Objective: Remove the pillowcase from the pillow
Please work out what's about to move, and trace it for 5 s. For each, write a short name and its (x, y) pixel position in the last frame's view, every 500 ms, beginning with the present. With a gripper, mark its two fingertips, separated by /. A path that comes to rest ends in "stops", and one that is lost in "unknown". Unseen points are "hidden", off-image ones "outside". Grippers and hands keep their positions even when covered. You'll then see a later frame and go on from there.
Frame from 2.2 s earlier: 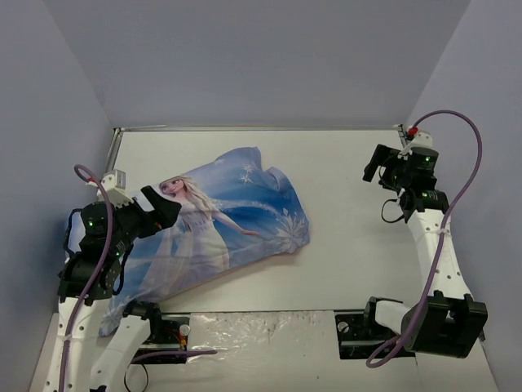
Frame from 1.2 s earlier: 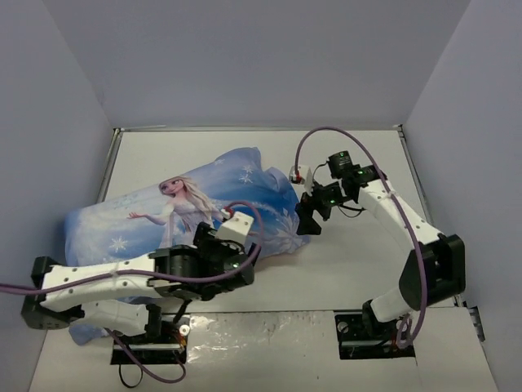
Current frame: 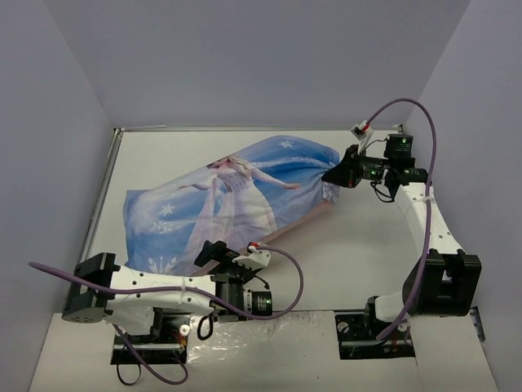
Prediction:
pink and blue pillowcase: (225, 206) (230, 194) (237, 216) (227, 223) (233, 206) (238, 187) (239, 175) (240, 179) (253, 184) (256, 185) (250, 193)
white pillow: hidden hidden hidden (225, 219) (234, 201) (239, 182) (240, 170) (240, 172) (253, 175) (254, 176) (246, 185)
robot's left gripper: (209, 242)/(236, 254) (205, 225)/(213, 228) (205, 210)/(205, 210) (182, 159)/(182, 159) (206, 137)/(236, 135) (265, 182)/(295, 190) (264, 186)/(294, 193) (253, 174)/(284, 180) (286, 151)/(315, 157) (291, 173)/(315, 182) (285, 190)/(285, 190)
robot's right gripper: (320, 177)/(320, 177) (323, 181)/(323, 181) (327, 176)/(327, 176) (319, 180)/(319, 180) (335, 160)/(359, 157) (321, 170)/(344, 163) (307, 154)/(330, 161) (311, 166)/(325, 173) (336, 193)/(337, 194) (336, 198)/(336, 198) (346, 201)/(346, 201)

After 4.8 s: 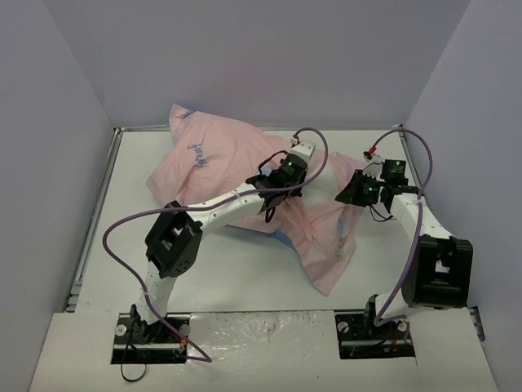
pink and blue pillowcase: (256, 185) (238, 209) (233, 216) (229, 218) (225, 219) (221, 222) (219, 222) (220, 218) (222, 218) (223, 216) (230, 210)
white pillow: (253, 176) (234, 201) (229, 206) (225, 208) (222, 210) (218, 213) (215, 211) (217, 209) (219, 210) (220, 209) (227, 203)
robot's left gripper: (297, 183)/(297, 183) (272, 201)/(272, 201) (269, 207)/(270, 207) (267, 208)/(267, 209) (266, 209)/(266, 209) (261, 210)/(261, 210) (259, 202)/(259, 202) (267, 192)/(267, 192) (266, 196)/(266, 196) (266, 196)/(266, 195) (272, 197)/(272, 197)
robot's right gripper: (337, 199)/(337, 199) (339, 212)/(339, 212) (325, 186)/(337, 183) (313, 184)/(326, 173) (317, 181)/(317, 181) (303, 199)/(303, 199) (324, 192)/(337, 188) (304, 236)/(301, 210) (298, 228)/(289, 209) (306, 245)/(306, 245) (291, 274)/(291, 274)

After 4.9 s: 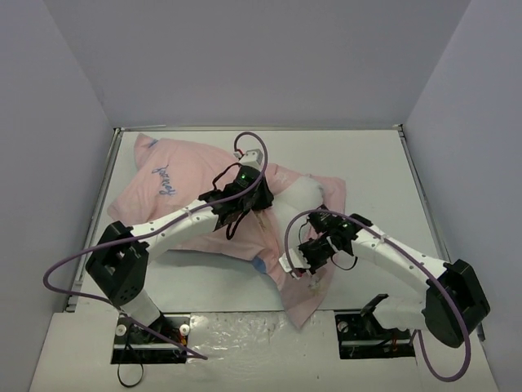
pink and blue pillowcase: (230, 211) (231, 207) (232, 205) (232, 205) (232, 205) (232, 205) (231, 204) (240, 197) (245, 195) (238, 196) (236, 196)
white pillow: (227, 203) (229, 200) (230, 197) (230, 197) (230, 197) (230, 197) (230, 195) (242, 187) (246, 185) (241, 186) (239, 186)
robot's left gripper: (272, 196)/(272, 196) (272, 196)/(273, 196) (262, 182)/(278, 182) (281, 195)/(304, 206) (279, 246)/(302, 258) (272, 270)/(296, 278) (271, 274)/(273, 275) (266, 277)/(266, 277) (262, 270)/(277, 272) (302, 231)/(326, 245) (305, 234)/(310, 239)
robot's right gripper: (296, 269)/(296, 269) (289, 278)/(286, 273) (308, 214)/(308, 198) (312, 205)/(327, 198) (309, 197)/(326, 208) (298, 200)/(314, 211) (304, 197)/(304, 197) (323, 172)/(323, 172) (326, 176)/(326, 176) (316, 183)/(316, 183) (316, 180)/(316, 180)

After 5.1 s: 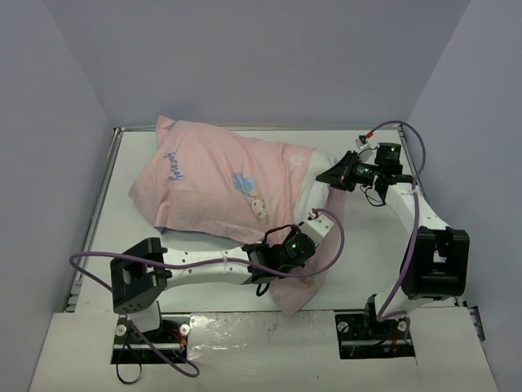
pink and blue pillowcase: (236, 196) (234, 198) (235, 193) (245, 194) (245, 194) (244, 194) (240, 196) (240, 197) (247, 204) (271, 212) (271, 212)
white pillow: (239, 186) (240, 189) (248, 190) (255, 195) (255, 195) (255, 195) (253, 197) (255, 197) (266, 200) (287, 207) (287, 207)
robot's left gripper: (307, 242)/(310, 243) (308, 266)/(310, 267) (292, 266)/(297, 270) (274, 228)/(300, 242) (172, 194)/(200, 184) (164, 187)/(187, 172) (162, 175)/(184, 164) (172, 174)/(174, 173) (156, 189)/(156, 189) (145, 217)/(146, 217) (172, 221)/(191, 209)
robot's right gripper: (317, 179)/(317, 179) (316, 167)/(316, 167) (325, 159)/(325, 159) (336, 187)/(346, 190) (333, 188)/(350, 194) (328, 197)/(340, 203) (326, 201)/(331, 202) (329, 200)/(329, 200) (341, 191)/(341, 191) (368, 190)/(368, 190) (365, 193)/(365, 193)

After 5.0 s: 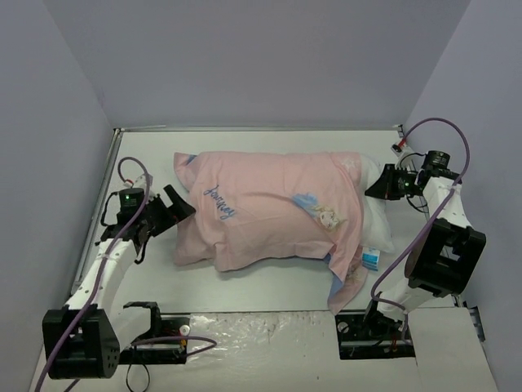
pink and blue pillowcase: (271, 212) (269, 211) (271, 209) (276, 212) (271, 212) (270, 211) (267, 207) (259, 200) (249, 187) (248, 208) (247, 229)
white pillow: (287, 207) (286, 206) (293, 200) (290, 205) (286, 205) (285, 204) (281, 201) (273, 192) (261, 178) (260, 199) (258, 221)
robot's left gripper: (175, 221)/(195, 209) (187, 209)/(187, 209) (119, 210)/(119, 210) (147, 212)/(163, 196) (169, 179)/(185, 162) (186, 177)/(199, 159) (192, 170)/(204, 153) (191, 165)/(194, 162) (170, 138)/(170, 137) (166, 189)/(167, 188) (163, 193)/(164, 193)
robot's right gripper: (365, 193)/(365, 193) (363, 193)/(363, 193) (371, 171)/(371, 171) (368, 185)/(372, 185) (368, 163)/(384, 163) (347, 155)/(364, 165) (339, 159)/(348, 163) (331, 157)/(331, 157) (333, 146)/(333, 146) (325, 199)/(334, 187) (339, 155)/(357, 155)

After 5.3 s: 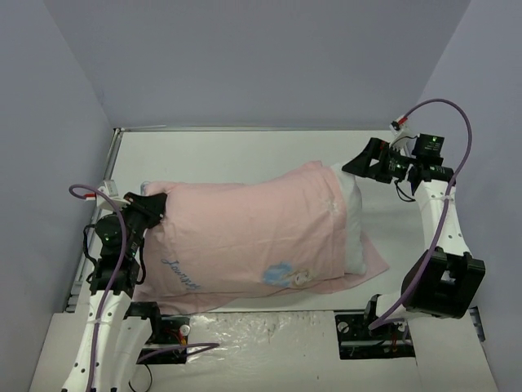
pink and blue pillowcase: (247, 240) (247, 240) (248, 232) (249, 228) (249, 228) (249, 228) (247, 219) (246, 205) (259, 199) (274, 201) (280, 203)
white pillow: (258, 232) (258, 231) (263, 222) (265, 219) (266, 219) (266, 219) (266, 209) (274, 197) (291, 192) (306, 196) (311, 198)
robot's left gripper: (163, 194)/(164, 194) (162, 194)/(163, 194) (157, 189)/(159, 187) (143, 192)/(158, 173) (133, 196)/(141, 170) (145, 193)/(149, 175) (144, 173)/(144, 173) (123, 157)/(123, 157) (117, 156)/(117, 156) (92, 157)/(92, 157) (152, 192)/(164, 176)
robot's right gripper: (342, 168)/(357, 172) (338, 182)/(339, 183) (346, 168)/(346, 168) (350, 167)/(350, 167) (350, 168)/(350, 168) (350, 168)/(350, 168) (351, 167)/(351, 167) (370, 154)/(370, 154) (384, 156)/(384, 156) (416, 159)/(416, 159) (378, 154)/(378, 154)

